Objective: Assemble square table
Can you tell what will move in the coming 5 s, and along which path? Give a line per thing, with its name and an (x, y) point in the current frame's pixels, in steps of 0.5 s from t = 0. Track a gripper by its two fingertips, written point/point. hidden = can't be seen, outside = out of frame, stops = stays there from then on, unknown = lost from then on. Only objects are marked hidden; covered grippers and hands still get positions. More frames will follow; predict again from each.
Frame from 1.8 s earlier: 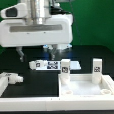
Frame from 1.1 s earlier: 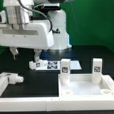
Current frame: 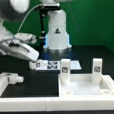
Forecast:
white table leg with tags: (38, 64) (38, 64) (38, 64) (38, 64) (39, 58) (35, 56) (37, 53) (47, 55) (73, 56) (86, 59) (97, 62)
gripper: (23, 59)/(33, 62) (26, 59)/(35, 62) (29, 61)/(37, 65) (33, 63)/(38, 65) (34, 57)/(38, 58) (30, 56)/(35, 57) (33, 51)/(41, 51) (37, 52)/(45, 52) (78, 54)/(88, 53) (85, 55)/(95, 54) (91, 58)/(101, 58)

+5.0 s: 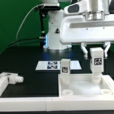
white table leg with tags: (97, 62) (107, 72) (108, 76) (107, 78) (106, 80) (108, 81) (108, 81) (108, 81) (108, 81) stops
gripper: (91, 58)/(101, 58) (101, 67)/(111, 67) (101, 71)/(111, 70) (103, 72)/(113, 72) (101, 76)/(111, 76) (102, 76)/(113, 76) (97, 70)/outside (98, 72)/outside (104, 72)/outside (104, 71)/(113, 74) (108, 71)/(110, 74)

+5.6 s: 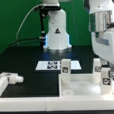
white table leg with tags: (107, 81) (107, 81) (107, 81) (108, 81) (109, 82) (108, 82) (107, 82) (107, 82) (107, 82) (108, 82) (108, 82)
gripper: (104, 71)/(113, 76) (98, 73)/outside (98, 74)/outside (102, 74)/(111, 76) (107, 72)/(109, 75) (102, 73)/(113, 76) (98, 74)/outside (96, 74)/outside (103, 74)/(111, 76) (108, 73)/(110, 76) (106, 73)/(112, 77)

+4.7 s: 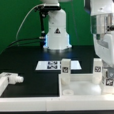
gripper: (108, 73)/(111, 76) (105, 72)/(113, 78) (104, 72)/(113, 78) (98, 72)/outside (97, 74)/outside (107, 75)/outside (106, 74)/outside (105, 73)/(112, 76) (104, 73)/(107, 76) (100, 73)/(111, 78) (96, 74)/outside

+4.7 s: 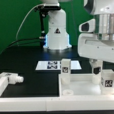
white table leg with tags: (108, 83) (108, 83) (108, 83) (107, 82) (106, 82) (106, 82) stops
gripper: (98, 73)/outside (98, 74)/outside (103, 75)/outside (105, 75)/outside (107, 74)/(111, 77) (109, 74)/(110, 77) (108, 75)/(107, 78) (104, 65)/(106, 70) (104, 66)/(106, 71) (84, 61)/(89, 64) (73, 60)/(76, 63)

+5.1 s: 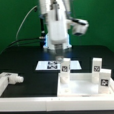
gripper: (62, 60)/(64, 62) (54, 60)/(55, 62) (25, 67)/(22, 69) (24, 68)/(20, 71) (13, 68)/(7, 72) (14, 69)/(7, 72) (14, 70)/(6, 74) (16, 74)/(8, 78) (17, 74)/(9, 79) (18, 76)/(11, 81) (17, 78)/(13, 81)

